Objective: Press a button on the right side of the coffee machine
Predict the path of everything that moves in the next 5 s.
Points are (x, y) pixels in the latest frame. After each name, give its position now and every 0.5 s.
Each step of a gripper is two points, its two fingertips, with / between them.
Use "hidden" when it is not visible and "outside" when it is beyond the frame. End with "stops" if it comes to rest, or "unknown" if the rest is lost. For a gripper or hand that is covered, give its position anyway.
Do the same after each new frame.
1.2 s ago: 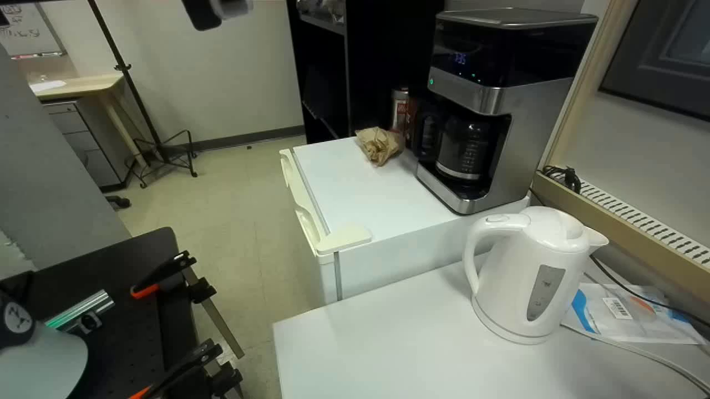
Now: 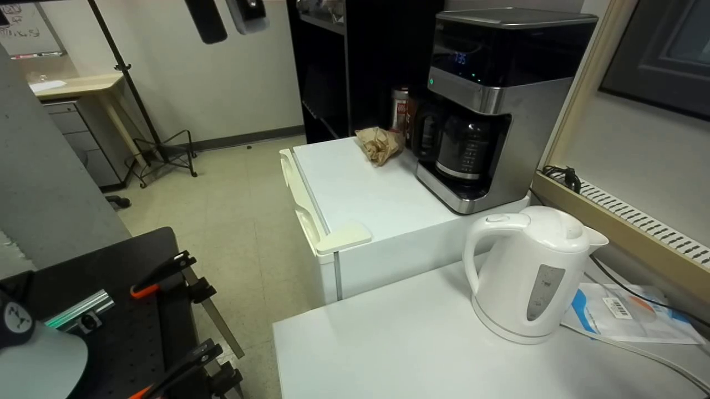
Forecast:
black robot gripper: (215, 40)/(254, 29) (248, 70)/(293, 59) (321, 84)/(336, 78) (377, 82)/(384, 78) (406, 82)/(412, 78) (432, 82)/(437, 79) (447, 84)/(453, 80) (454, 85)/(460, 82) (457, 86)/(463, 83) (460, 86)/(465, 83) (444, 89)/(449, 85)

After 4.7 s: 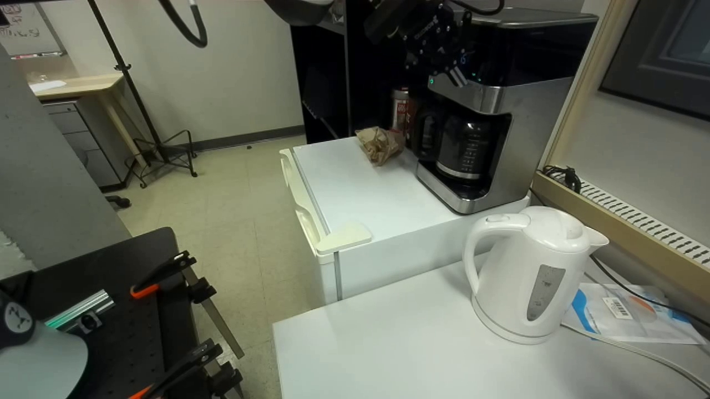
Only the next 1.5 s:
black robot gripper: (460, 86)/(466, 83) (435, 90)/(441, 85) (408, 94)/(413, 90) (383, 98)/(387, 94)

